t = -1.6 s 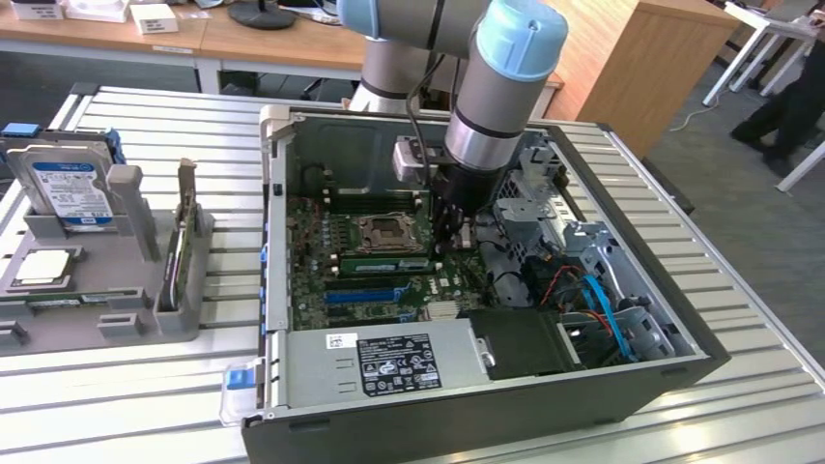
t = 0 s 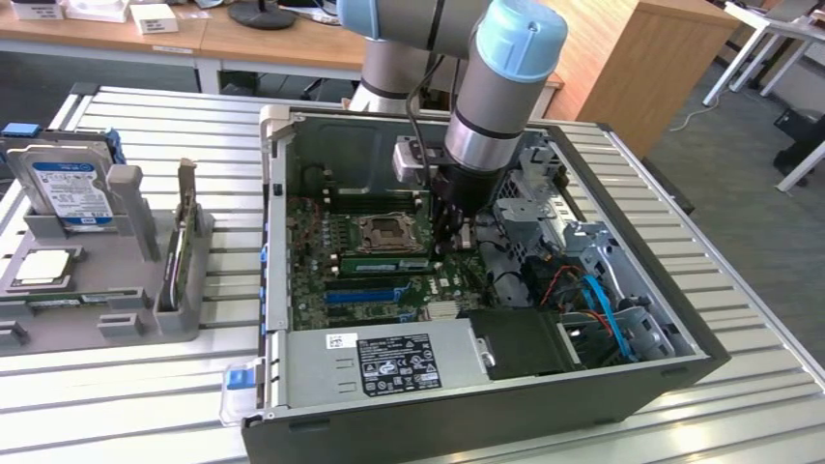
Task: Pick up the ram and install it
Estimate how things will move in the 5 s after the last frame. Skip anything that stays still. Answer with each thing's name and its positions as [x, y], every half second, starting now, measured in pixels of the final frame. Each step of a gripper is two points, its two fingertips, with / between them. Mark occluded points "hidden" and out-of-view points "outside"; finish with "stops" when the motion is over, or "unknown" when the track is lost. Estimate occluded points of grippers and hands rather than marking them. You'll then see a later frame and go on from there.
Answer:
black robot gripper: [442, 255]/[442, 250] [442, 254]/[442, 249] [442, 253]/[442, 247] [441, 249]/[441, 244] [440, 246]/[440, 241] [440, 242]/[440, 237] [427, 244]/[427, 239] [414, 247]/[414, 241] [401, 249]/[401, 244] [388, 251]/[388, 246] [379, 251]/[379, 246]

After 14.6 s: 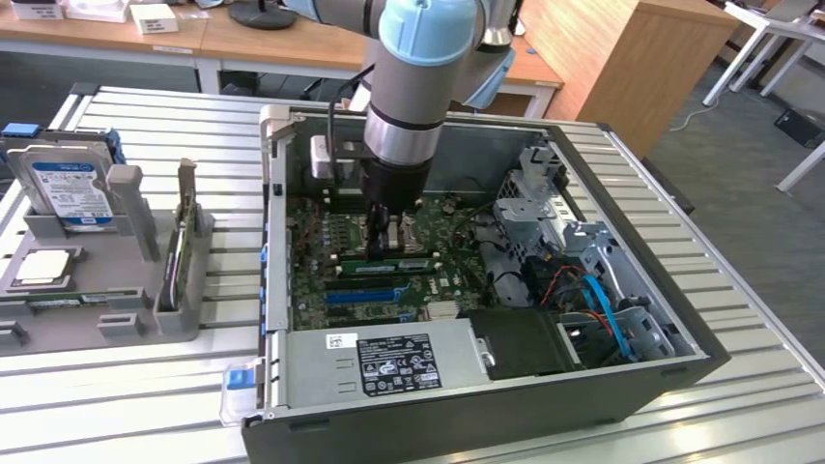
black robot gripper: [375, 260]/[375, 255] [376, 254]/[376, 249] [377, 247]/[377, 242] [379, 242]/[379, 237] [383, 238]/[383, 233] [386, 234]/[386, 229] [390, 230]/[390, 225] [399, 229]/[399, 224] [408, 229]/[408, 224] stops

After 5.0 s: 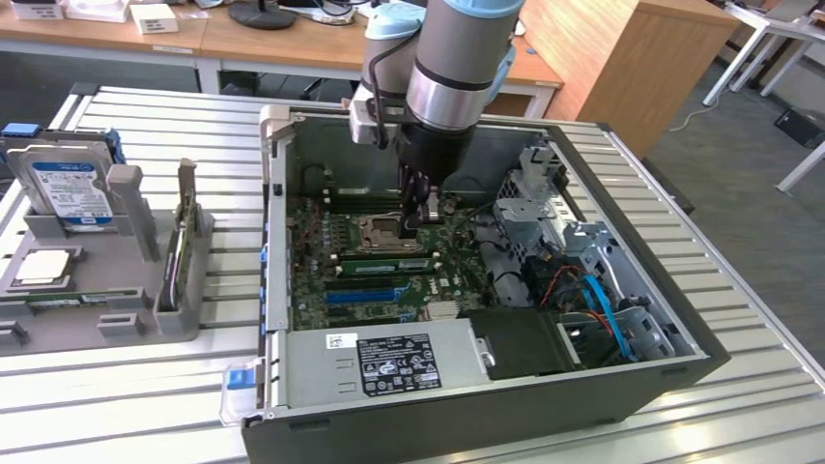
black robot gripper: [410, 229]/[410, 224] [410, 229]/[410, 224] [410, 230]/[410, 224] [409, 232]/[409, 222] [408, 235]/[409, 220] [408, 237]/[409, 218] [407, 237]/[405, 217] [406, 237]/[401, 217] [405, 237]/[398, 216] stops

